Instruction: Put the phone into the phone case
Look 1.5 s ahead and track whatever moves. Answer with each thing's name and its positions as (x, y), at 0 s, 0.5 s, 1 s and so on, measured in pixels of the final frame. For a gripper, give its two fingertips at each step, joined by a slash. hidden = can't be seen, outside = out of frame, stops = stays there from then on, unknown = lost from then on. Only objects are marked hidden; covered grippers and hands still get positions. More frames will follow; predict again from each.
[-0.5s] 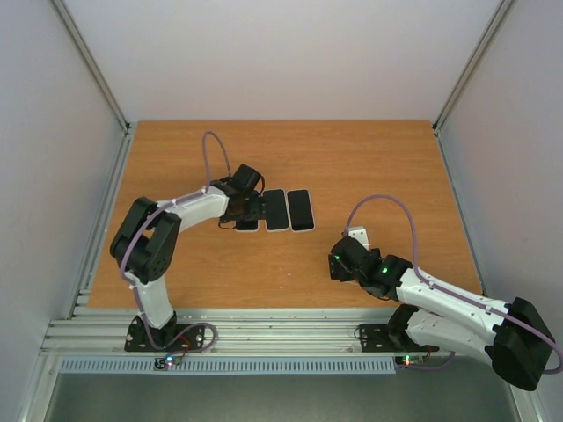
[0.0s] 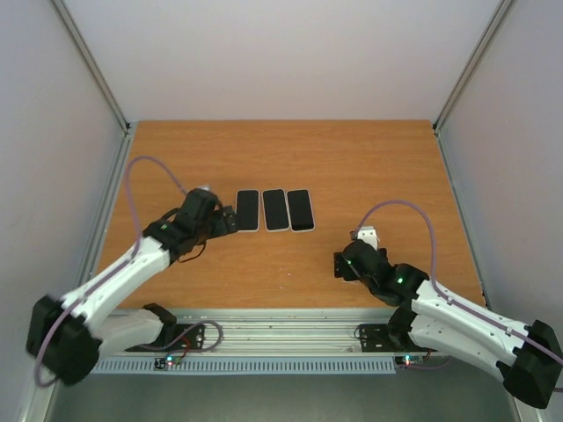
robot's left gripper: (203, 223)/(235, 216) (174, 249)/(205, 239) (173, 256)/(203, 248) (171, 258)/(201, 249)
robot's right gripper: (337, 255)/(368, 251) (347, 249)/(380, 248) (350, 248)/(383, 248) (347, 251)/(380, 250)

